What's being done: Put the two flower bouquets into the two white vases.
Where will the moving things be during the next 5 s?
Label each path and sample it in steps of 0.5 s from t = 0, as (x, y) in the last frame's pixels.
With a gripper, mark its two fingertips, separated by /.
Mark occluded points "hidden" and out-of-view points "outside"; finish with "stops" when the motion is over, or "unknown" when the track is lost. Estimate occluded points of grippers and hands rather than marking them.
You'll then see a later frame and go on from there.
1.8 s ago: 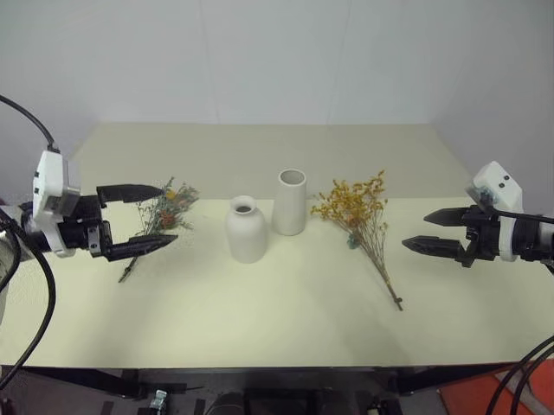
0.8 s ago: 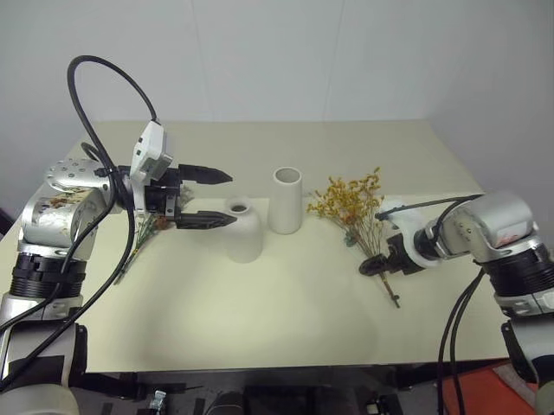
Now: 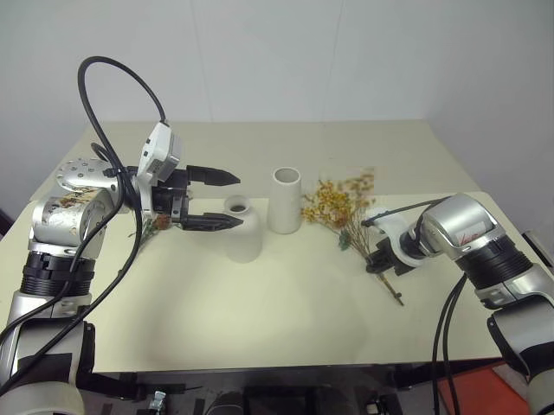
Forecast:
yellow flower bouquet: (350, 223) (348, 147) (348, 52) (331, 24) (311, 47) (290, 70) (278, 109) (271, 133) (267, 136) stops
left gripper: (241, 182)/(243, 221) (250, 160)/(257, 196) (262, 134)/(274, 164) (259, 138)/(274, 164) (257, 144)/(271, 169) (254, 151)/(268, 174) (250, 158)/(263, 181) (242, 163)/(255, 186) (224, 162)/(239, 188) (185, 190)/(201, 210) (145, 218)/(162, 232)
right gripper: (372, 264)/(367, 269) (354, 200)/(349, 205) (332, 121)/(325, 124) (312, 98)/(305, 100) (296, 124)/(289, 127) (279, 150)/(273, 153) (281, 154)/(260, 164) (297, 159)/(267, 174) (313, 170)/(285, 187) (290, 172)/(267, 193) (267, 174)/(250, 199)

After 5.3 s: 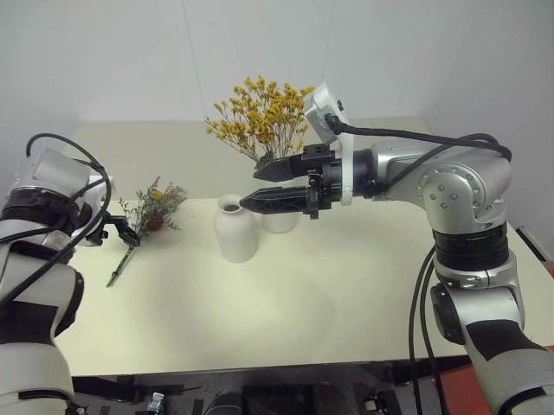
green bouquet with pinecone: (151, 221) (145, 221) (138, 220) (157, 172) (182, 113) (190, 66) (178, 59) (205, 74) (219, 86) (222, 101) (225, 116)
left gripper: (121, 235)/(139, 245) (127, 239)/(140, 245) (129, 242)/(136, 245) (147, 199)/(153, 202) (170, 145)/(175, 150) (186, 119)/(190, 123) (189, 121)/(192, 124) (215, 135)/(218, 137) (228, 145)/(231, 148) (230, 163)/(232, 165) (229, 176)/(235, 181)
right gripper: (253, 176)/(239, 203) (257, 173)/(243, 200) (262, 169)/(248, 195) (266, 183)/(251, 208) (270, 200)/(255, 225) (272, 196)/(256, 220) (267, 197)/(252, 221) stops

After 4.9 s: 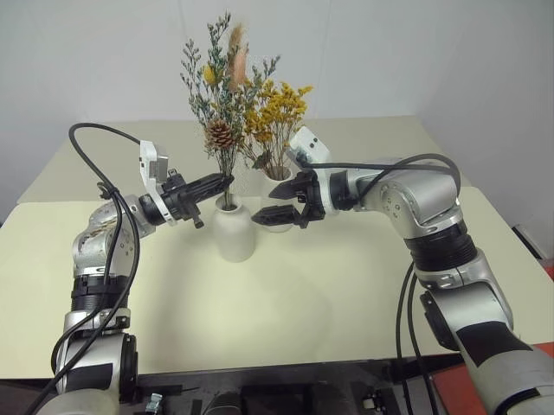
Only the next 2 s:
green bouquet with pinecone: (225, 113) (229, 144) (233, 180) stops
left gripper: (231, 176)/(234, 179) (209, 177)/(219, 192) (183, 177)/(199, 206) (173, 190)/(180, 233) (170, 196)/(177, 243)
right gripper: (267, 195)/(251, 219) (269, 197)/(252, 220) (270, 198)/(254, 221) (304, 193)/(287, 217) (366, 204)/(348, 229)

